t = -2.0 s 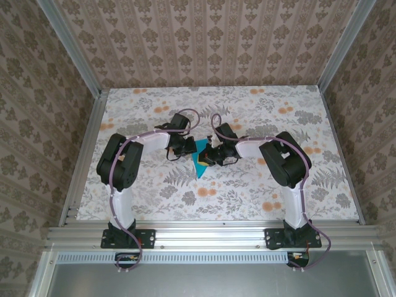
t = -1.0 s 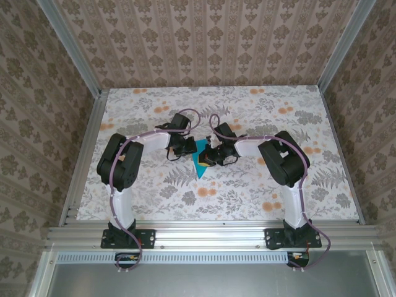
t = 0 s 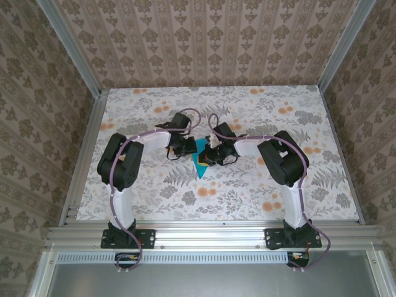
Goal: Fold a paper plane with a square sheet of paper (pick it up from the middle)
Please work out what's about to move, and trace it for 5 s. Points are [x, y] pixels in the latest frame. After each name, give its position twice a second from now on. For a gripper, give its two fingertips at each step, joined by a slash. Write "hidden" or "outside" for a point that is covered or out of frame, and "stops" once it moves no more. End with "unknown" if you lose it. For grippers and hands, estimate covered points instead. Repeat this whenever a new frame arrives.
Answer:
robot's left gripper: [192, 153]/[194, 152] [190, 158]/[193, 157] [192, 161]/[195, 160] stops
robot's right gripper: [198, 163]/[198, 163] [198, 163]/[198, 163] [198, 163]/[198, 163] [198, 163]/[198, 163] [199, 163]/[199, 163] [201, 170]/[201, 170] [200, 172]/[200, 172] [199, 171]/[200, 171] [199, 172]/[200, 172] [198, 175]/[198, 175] [198, 176]/[198, 176]

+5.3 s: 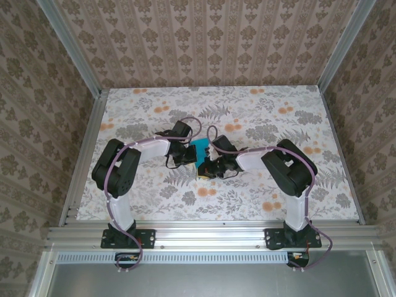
robot's left gripper: [193, 162]/[194, 161] [193, 161]/[194, 161] [193, 161]/[194, 161] [193, 161]/[194, 161] [193, 161]/[194, 161] [193, 161]/[194, 161] [192, 160]/[196, 159] [196, 160]/[199, 159] [201, 171]/[201, 171] stops
robot's right gripper: [198, 175]/[198, 175] [197, 176]/[198, 176] [198, 176]/[199, 177] [199, 176]/[200, 176] [204, 164]/[205, 164] [203, 164]/[204, 165] [204, 165]/[206, 165] [205, 164]/[206, 165] [205, 164]/[206, 165] [207, 162]/[208, 163] [216, 149]/[217, 150]

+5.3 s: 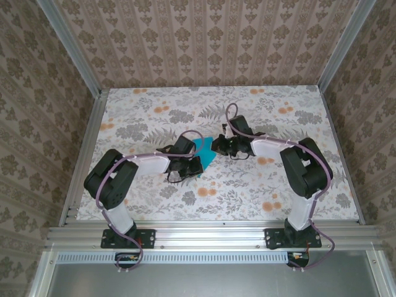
folded teal paper: [204, 153] [204, 153] [204, 154] [205, 154] [210, 154] stops
robot's left gripper: [200, 172]/[200, 172] [200, 172]/[200, 172] [200, 173]/[200, 173] [194, 166]/[199, 165] [196, 166]/[202, 165] [204, 158]/[208, 157] [204, 157]/[206, 157] [203, 158]/[205, 157] stops
robot's right gripper: [211, 149]/[212, 150] [206, 160]/[207, 160] [214, 151]/[215, 151] [207, 144]/[208, 145] [221, 147]/[223, 148] [223, 143]/[232, 148] [222, 155]/[231, 162] [216, 158]/[222, 164] [217, 157]/[224, 164] [216, 158]/[220, 162] [213, 158]/[215, 161]

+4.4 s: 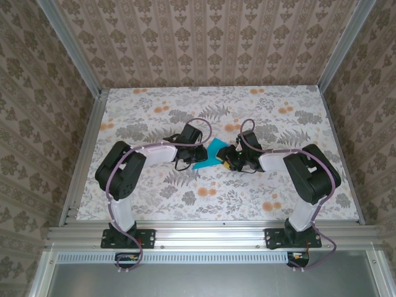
folded teal paper: [214, 155] [213, 154] [217, 157] [221, 160] [224, 161] stops
robot's left gripper: [201, 157]/[205, 157] [201, 157]/[204, 157] [198, 158]/[204, 157] [198, 161]/[212, 163] [208, 162]/[221, 171] [215, 163]/[223, 173] [217, 166]/[219, 170] stops
robot's right gripper: [216, 157]/[221, 163] [214, 158]/[217, 162] [215, 161]/[215, 161] [225, 166]/[225, 167] [227, 162]/[228, 163] [227, 163]/[227, 163] [228, 162]/[228, 164] [229, 155]/[235, 163] [232, 156]/[238, 161] [228, 160]/[234, 164] [226, 160]/[232, 164]

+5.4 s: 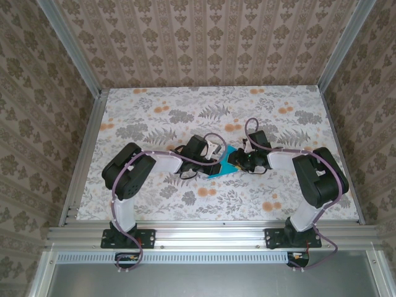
robot's left gripper: [218, 169]/[220, 169] [216, 167]/[222, 169] [212, 163]/[218, 164] [213, 166]/[218, 167] [214, 168]/[216, 168] [214, 169]/[215, 170] [211, 167]/[216, 168] [217, 165]/[220, 165] [218, 167]/[221, 168] [216, 169]/[218, 169] [215, 169]/[216, 170]

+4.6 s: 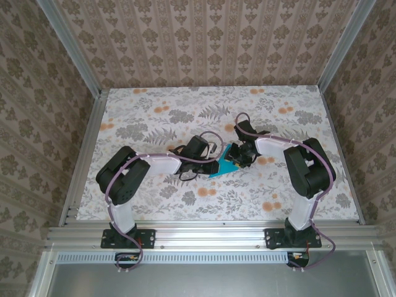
robot's left gripper: [215, 169]/[217, 169] [214, 170]/[215, 170] [215, 166]/[216, 166] [218, 161]/[220, 161] [218, 168]/[219, 168] stops
robot's right gripper: [228, 161]/[235, 165] [228, 161]/[235, 165] [227, 161]/[235, 166] [228, 161]/[236, 166] [228, 161]/[236, 166] [228, 161]/[236, 166] [227, 161]/[235, 166] [231, 154]/[239, 159] [223, 159]/[223, 159] [221, 164]/[221, 165] [226, 158]/[227, 158]

